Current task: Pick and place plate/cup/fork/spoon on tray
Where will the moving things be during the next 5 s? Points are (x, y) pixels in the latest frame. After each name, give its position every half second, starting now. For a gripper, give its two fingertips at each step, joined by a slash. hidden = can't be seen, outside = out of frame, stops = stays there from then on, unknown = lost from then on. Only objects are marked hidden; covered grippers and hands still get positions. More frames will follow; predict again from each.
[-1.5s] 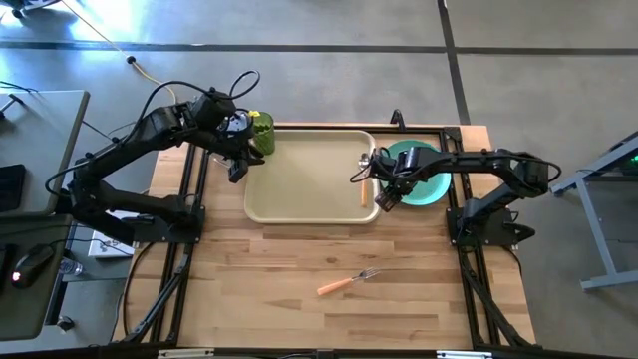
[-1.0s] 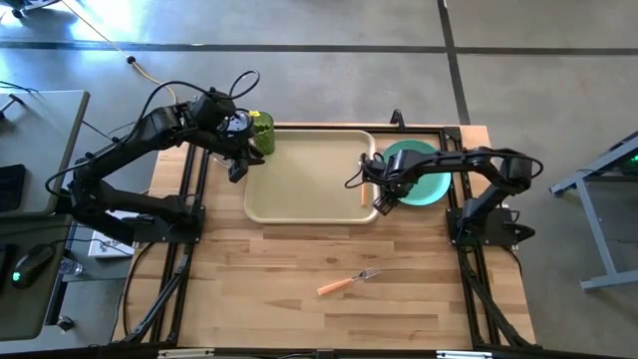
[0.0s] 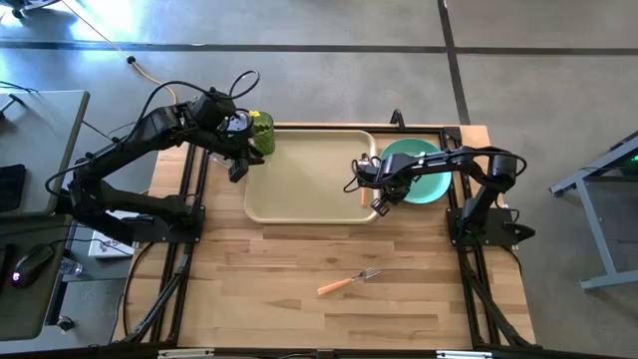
teal round plate: (415, 172) (390, 153) (365, 134) (340, 116) (315, 148) (313, 161) (309, 172) (306, 176) stops
robot's right gripper: (397, 198)/(398, 198) (391, 189)/(391, 189) (367, 168)/(367, 168) (343, 157)/(343, 157) (339, 176)/(339, 176) (337, 188)/(337, 188) (333, 199)/(333, 199) (328, 204)/(328, 204) (329, 204)/(329, 204) (330, 206)/(328, 203) (330, 202)/(328, 198)

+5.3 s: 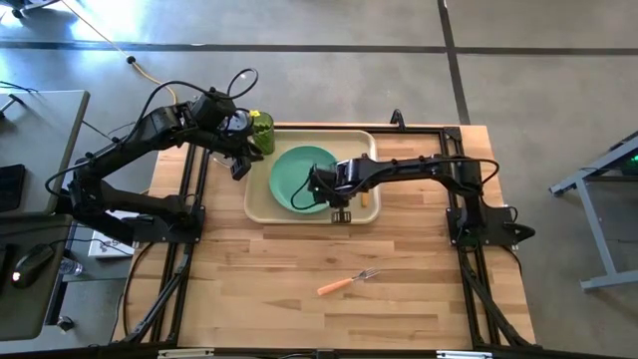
robot's left gripper: (261, 153)/(263, 157) (259, 149)/(262, 156) (263, 159)/(266, 168) (271, 180)/(273, 190) (287, 206)/(288, 216) (295, 230)/(297, 240) (296, 232)/(296, 243) (300, 230)/(299, 241) (295, 226)/(294, 237) stops
robot's right gripper: (333, 199)/(333, 195) (338, 208)/(339, 204) (345, 202)/(348, 199) (360, 178)/(363, 176) (372, 166)/(376, 164) (379, 178)/(382, 176) (376, 214)/(380, 212) (367, 249)/(370, 246) (355, 268)/(359, 262) (350, 286)/(349, 275) (345, 289)/(343, 279)

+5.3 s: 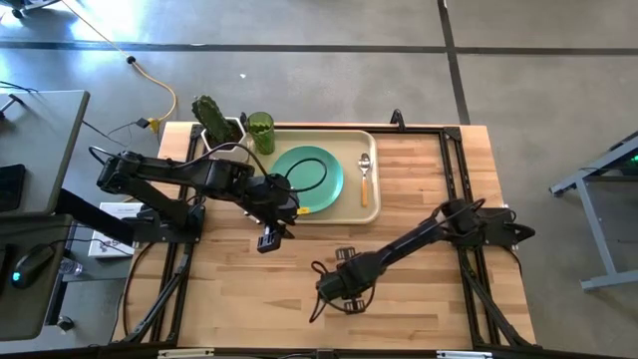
robot's left gripper: (295, 225)/(294, 236) (295, 225)/(294, 237) (295, 224)/(294, 236) (296, 220)/(295, 232) (296, 220)/(295, 232) (296, 216)/(297, 227) (297, 208)/(299, 218) (297, 202)/(301, 211) stops
robot's right gripper: (345, 288)/(344, 278) (346, 286)/(346, 282) (348, 281)/(348, 280) (368, 272)/(368, 271) (366, 258)/(365, 257) (392, 244)/(392, 243) (407, 243)/(406, 241) (403, 247)/(401, 246) (398, 250)/(396, 249) stops

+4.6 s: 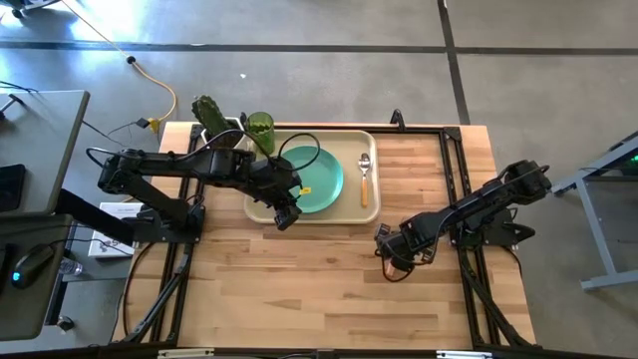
fork with orange handle: (397, 247) (396, 247) (396, 246) (396, 245) (396, 245) (396, 245) (396, 245) (396, 246) (382, 224) (369, 201) (357, 182)
robot's left gripper: (297, 202)/(301, 211) (297, 202)/(301, 211) (296, 202)/(300, 211) (298, 201)/(299, 212) (294, 202)/(293, 214) (294, 202)/(293, 214) (294, 202)/(293, 214) (295, 202)/(294, 213) (295, 202)/(294, 213) (295, 200)/(294, 212) (293, 179)/(294, 190)
robot's right gripper: (398, 249)/(395, 248) (398, 248)/(392, 245) (391, 249)/(387, 244) (374, 243)/(378, 239) (383, 239)/(392, 239) (391, 249)/(402, 251) (389, 251)/(399, 254) (394, 251)/(395, 251) (387, 246)/(388, 247) (366, 225)/(367, 225) (357, 191)/(359, 191)

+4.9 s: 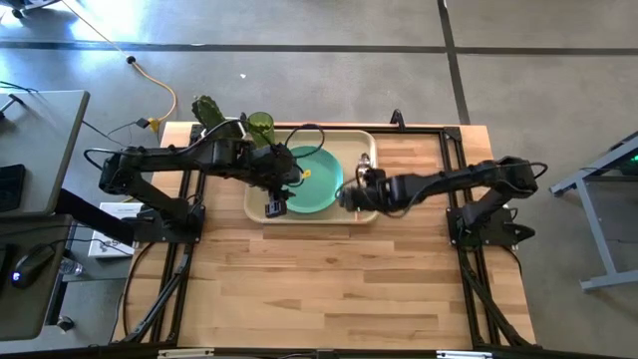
fork with orange handle: (358, 183) (351, 178) (347, 174) (350, 177) stops
robot's left gripper: (294, 182)/(295, 194) (292, 171)/(294, 181) (291, 166)/(293, 177) stops
robot's right gripper: (357, 198)/(359, 198) (356, 176)/(358, 176) (347, 182)/(349, 183) (351, 186)/(353, 186) (352, 186)/(354, 186) (352, 186)/(354, 187) (352, 186)/(355, 187) (351, 186)/(356, 187) (348, 185)/(355, 186) (351, 179)/(357, 179) (347, 185)/(353, 185)

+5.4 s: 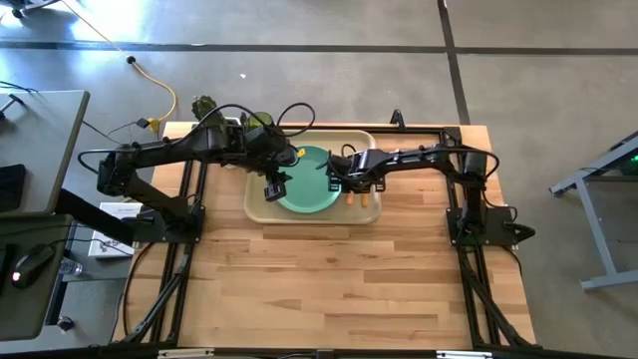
robot's left gripper: (289, 165)/(291, 176) (289, 165)/(291, 176) (286, 168)/(288, 179) (269, 169)/(272, 179) (249, 180)/(252, 190) (246, 184)/(246, 194) (250, 192)/(249, 202) stops
robot's right gripper: (348, 189)/(354, 189) (349, 189)/(356, 189) (351, 186)/(358, 186) (349, 181)/(356, 180) (328, 159)/(335, 158) (311, 152)/(318, 148) (316, 144)/(323, 139) (349, 132)/(355, 125) (382, 134)/(386, 128) (399, 159)/(402, 153) (397, 184)/(398, 179)

